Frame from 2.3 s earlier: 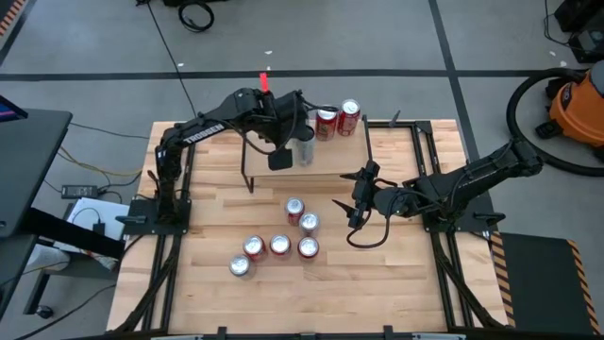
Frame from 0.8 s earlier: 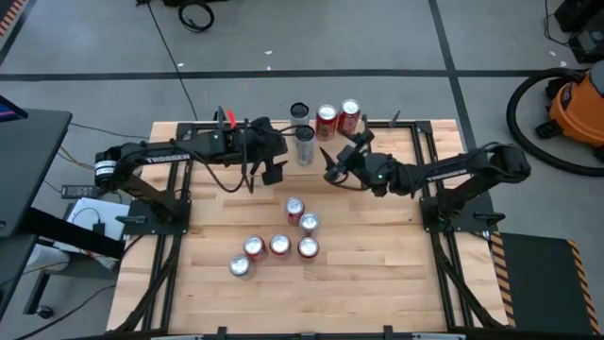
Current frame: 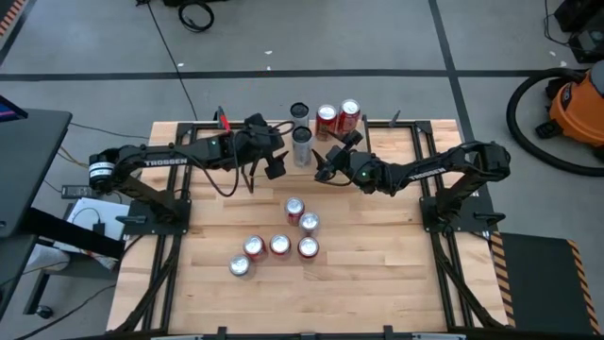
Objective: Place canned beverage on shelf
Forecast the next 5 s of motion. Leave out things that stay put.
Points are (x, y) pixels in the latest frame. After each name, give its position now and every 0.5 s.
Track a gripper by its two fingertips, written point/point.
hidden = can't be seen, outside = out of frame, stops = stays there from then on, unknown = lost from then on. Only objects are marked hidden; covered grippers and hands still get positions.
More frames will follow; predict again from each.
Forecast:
robot's left gripper: (279, 130)/(288, 150) (278, 133)/(287, 153) (265, 138)/(274, 159) (268, 152)/(277, 171) (268, 193)/(276, 212) (265, 237)/(269, 255) (277, 232)/(279, 256) (286, 230)/(289, 254) (286, 231)/(288, 255) (284, 235)/(285, 258) (282, 232)/(282, 253)
robot's right gripper: (313, 149)/(328, 131) (312, 150)/(326, 132) (322, 156)/(337, 136) (331, 188)/(344, 166) (338, 193)/(351, 171) stops

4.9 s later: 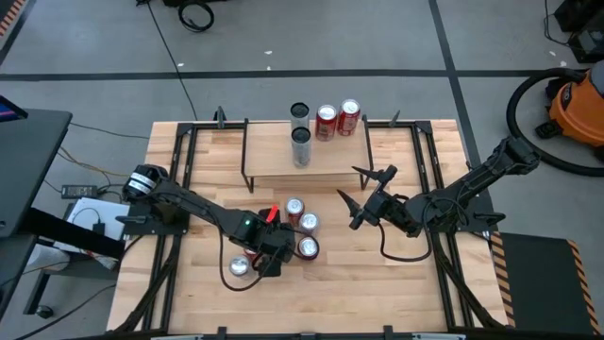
red soda can: hidden hidden (268, 186) (268, 149) (265, 141) (263, 133) (261, 127) stops
robot's left gripper: (282, 234)/(282, 254) (280, 212)/(279, 233) (267, 170)/(270, 192) (266, 134)/(268, 154) (261, 116)/(264, 135) (259, 112)/(262, 130) (258, 112)/(261, 130) (260, 111)/(263, 130) (259, 108)/(264, 131) (259, 108)/(263, 131) (260, 95)/(266, 120)

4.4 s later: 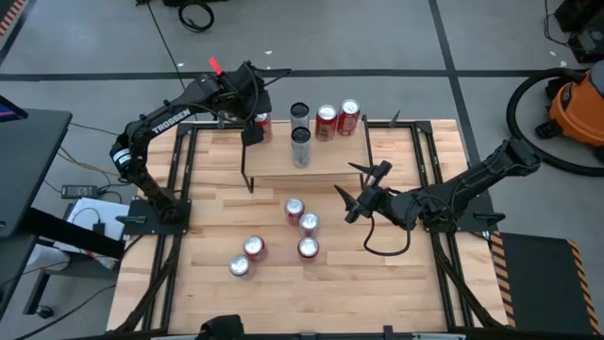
robot's left gripper: (260, 109)/(264, 132) (259, 97)/(265, 121) (247, 104)/(256, 128) (227, 119)/(243, 138) (237, 128)/(251, 147) (243, 114)/(259, 134) (235, 108)/(253, 127) (232, 105)/(251, 122) (232, 115)/(248, 136) (243, 149)/(258, 169) (255, 141)/(270, 159)

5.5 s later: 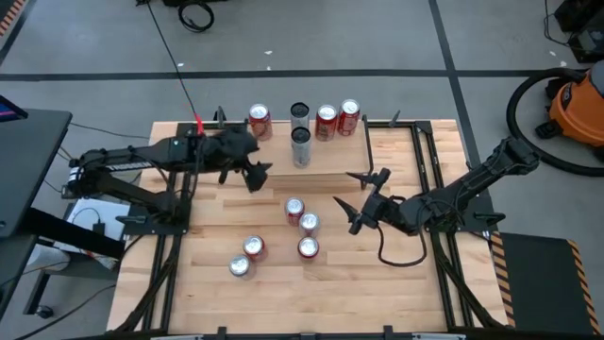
robot's left gripper: (260, 149)/(272, 164) (250, 204)/(260, 221) (249, 226)/(257, 245) (254, 234)/(262, 253) (253, 237)/(260, 257) (258, 240)/(263, 260) (258, 237)/(264, 256) (259, 238)/(264, 257) (259, 238)/(262, 254) (261, 233)/(264, 250) (264, 227)/(266, 243)

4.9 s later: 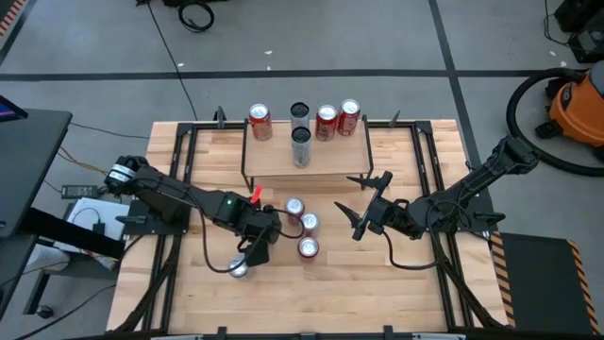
red soda can: hidden (269, 215) (269, 197) (269, 167) (264, 149) (263, 146) (263, 146) (263, 146) hidden (262, 147) (262, 147)
robot's left gripper: (263, 229)/(266, 245) (266, 213)/(268, 230) (269, 195)/(271, 211) (266, 154)/(269, 171) (258, 129)/(262, 142) (263, 130)/(265, 145) (263, 129)/(267, 151) (268, 123)/(272, 147) (275, 141)/(278, 168) (276, 171)/(276, 201) (294, 218)/(291, 248)

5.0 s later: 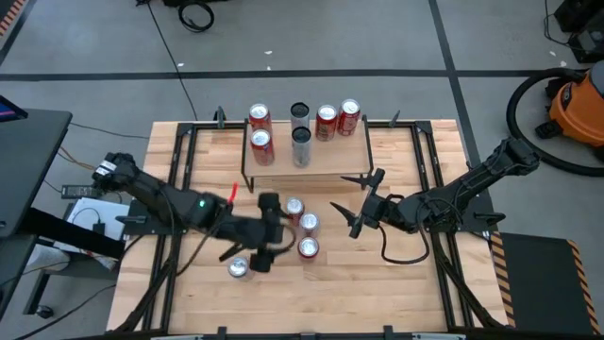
robot's left gripper: (294, 218)/(291, 248) (304, 224)/(302, 254) (283, 198)/(285, 226) (268, 184)/(273, 211) (268, 183)/(273, 210) (257, 170)/(269, 195) (251, 165)/(262, 190) (221, 131)/(241, 149) (220, 122)/(238, 135) (215, 117)/(233, 127) (219, 112)/(236, 120)
robot's right gripper: (330, 202)/(341, 177) (329, 202)/(339, 177) (328, 191)/(339, 168) (315, 199)/(323, 175) (309, 209)/(317, 185) (334, 195)/(347, 173) (342, 176)/(354, 155) (345, 150)/(360, 130) (352, 135)/(367, 115) (365, 126)/(381, 108) (372, 122)/(389, 105)

